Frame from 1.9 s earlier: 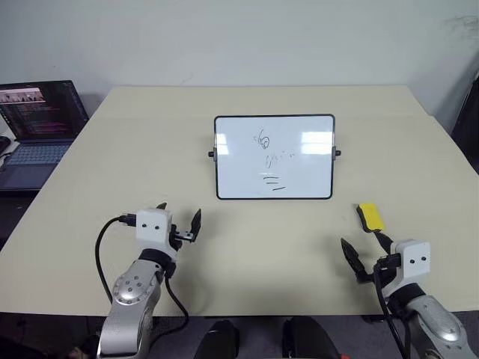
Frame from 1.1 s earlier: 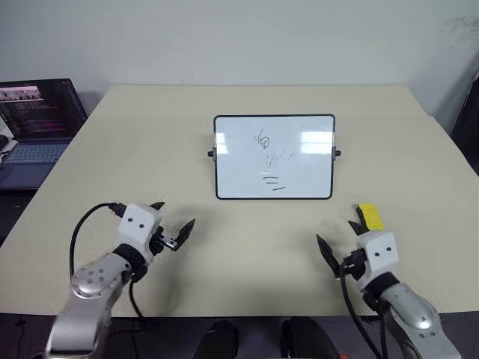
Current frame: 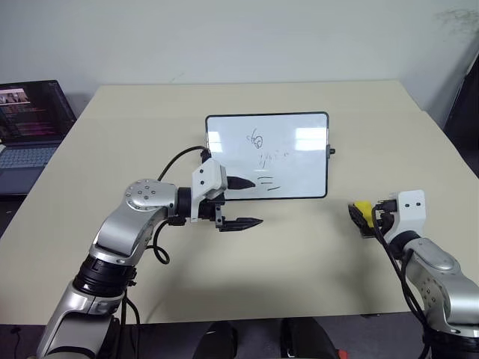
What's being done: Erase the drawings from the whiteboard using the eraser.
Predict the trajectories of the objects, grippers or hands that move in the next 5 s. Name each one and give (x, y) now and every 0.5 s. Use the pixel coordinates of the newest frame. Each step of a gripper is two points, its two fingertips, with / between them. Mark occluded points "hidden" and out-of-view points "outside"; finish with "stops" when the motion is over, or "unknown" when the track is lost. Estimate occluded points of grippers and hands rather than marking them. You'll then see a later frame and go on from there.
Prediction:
yellow and black eraser: (364, 215) (366, 214) (369, 213) (368, 199) (308, 147) (266, 119) (252, 132) (247, 133) (249, 137) (259, 139) hidden
left gripper: (256, 185)/(263, 221) (256, 188)/(263, 223) (255, 187)/(263, 222) (248, 173)/(261, 204) (222, 153)/(243, 178) (207, 143)/(232, 163) (207, 144)/(231, 165) (200, 149)/(225, 168) stops
right gripper: (348, 204)/(380, 201) (352, 203)/(378, 201) (357, 205)/(375, 201) (356, 191)/(374, 188) (295, 143)/(312, 135) (254, 119)/(270, 108) (242, 132)/(257, 121) (237, 135)/(252, 123) (239, 139)/(254, 127) (248, 141)/(263, 130) (248, 142)/(262, 131)

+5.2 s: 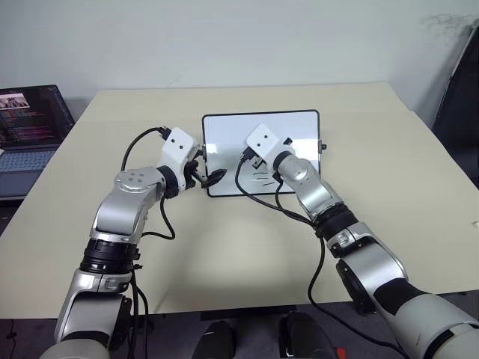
yellow and black eraser: hidden hidden hidden hidden (279, 135) (304, 178) (308, 171) (293, 137) (264, 153) (251, 164) (239, 164)
left gripper: (202, 151)/(228, 170) (203, 151)/(228, 170) (204, 153)/(228, 171) (206, 153)/(230, 172) (198, 166)/(222, 183) (194, 173)/(218, 188) (199, 174)/(222, 191) (205, 174)/(228, 192) (205, 172)/(228, 190) (205, 167)/(228, 185) (204, 163)/(228, 181)
right gripper: (248, 142)/(262, 131) (250, 141)/(264, 130) (247, 145)/(261, 134) (249, 137)/(263, 126) (263, 134)/(280, 124) (291, 177)/(305, 167) (297, 170)/(310, 160) (282, 136)/(296, 126) (253, 152)/(267, 143) (240, 163)/(253, 154) (228, 164)/(240, 153)

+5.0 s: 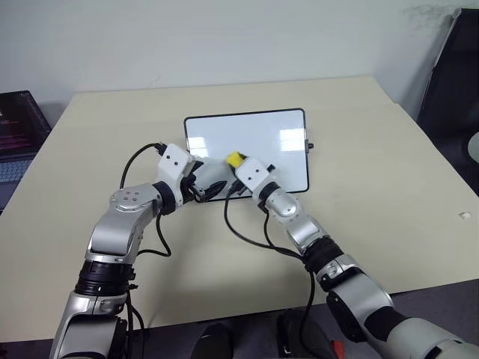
yellow and black eraser: (239, 164) (270, 147) (281, 150) (294, 161) (307, 187) (288, 181) (263, 153) (259, 169) (262, 177) (265, 186) (263, 190)
left gripper: (204, 163)/(228, 181) (203, 163)/(227, 181) (199, 164)/(224, 181) (193, 168)/(219, 183) (189, 179)/(215, 192) (197, 180)/(221, 196) (204, 177)/(226, 198) (201, 179)/(223, 200) stops
right gripper: (228, 164)/(240, 153) (260, 146)/(273, 137) (269, 146)/(284, 138) (281, 156)/(296, 149) (293, 184)/(305, 174) (275, 180)/(283, 167) (251, 152)/(259, 139) (249, 169)/(255, 156) (251, 179)/(257, 165) (253, 188)/(258, 175) (251, 192)/(256, 178)

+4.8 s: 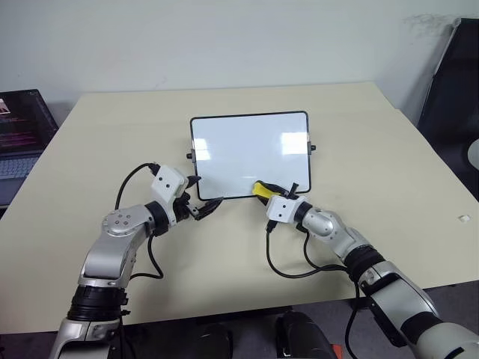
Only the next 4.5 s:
yellow and black eraser: (266, 191) (257, 187) (248, 182) (237, 183) (261, 182) (323, 200) (355, 204) (358, 205) stops
left gripper: (201, 177)/(224, 197) (197, 177)/(221, 196) (193, 176)/(217, 194) (189, 176)/(215, 192) (201, 183)/(223, 203) (244, 193)/(254, 224) (282, 197)/(285, 233) (293, 196)/(296, 232) (242, 180)/(260, 206) (190, 199)/(220, 209)
right gripper: (254, 194)/(259, 180) (246, 188)/(251, 175) (237, 183)/(243, 170) (228, 184)/(234, 171) (250, 182)/(255, 170) (311, 199)/(327, 190) (345, 198)/(362, 194) (346, 196)/(369, 193) (340, 174)/(376, 171) (341, 218)/(377, 213)

